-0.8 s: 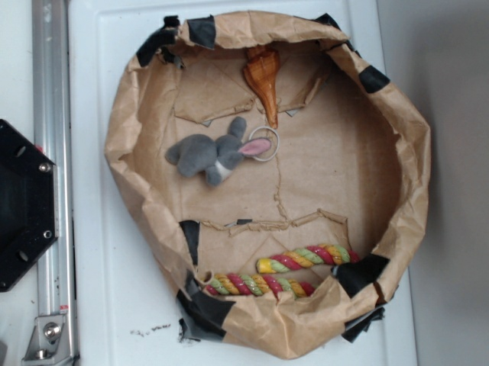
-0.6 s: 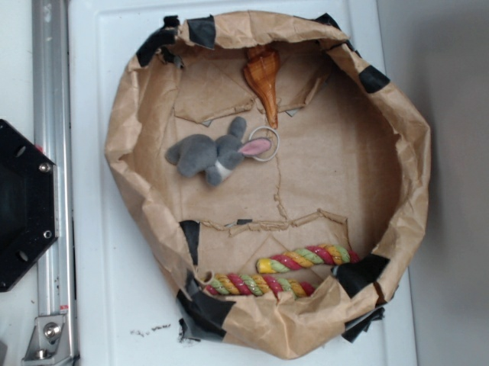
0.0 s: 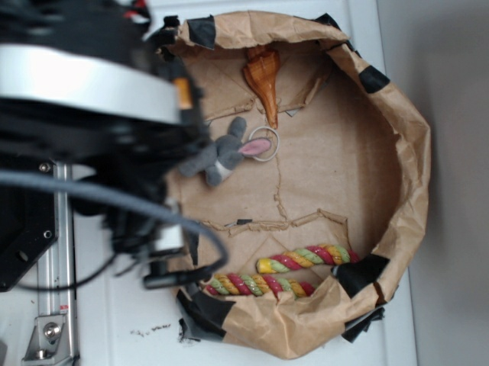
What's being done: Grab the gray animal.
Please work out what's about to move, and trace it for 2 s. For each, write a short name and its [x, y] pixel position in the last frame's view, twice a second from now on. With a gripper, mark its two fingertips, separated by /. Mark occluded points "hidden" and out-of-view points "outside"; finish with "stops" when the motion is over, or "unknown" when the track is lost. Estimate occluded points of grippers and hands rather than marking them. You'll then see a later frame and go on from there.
gray plush rabbit: [215, 153] hidden hidden hidden [233, 154]
robot's right gripper: [128, 114]/[143, 222] [207, 108]/[220, 189] [225, 124]/[229, 182] [240, 121]/[242, 171] [246, 124]/[254, 188]

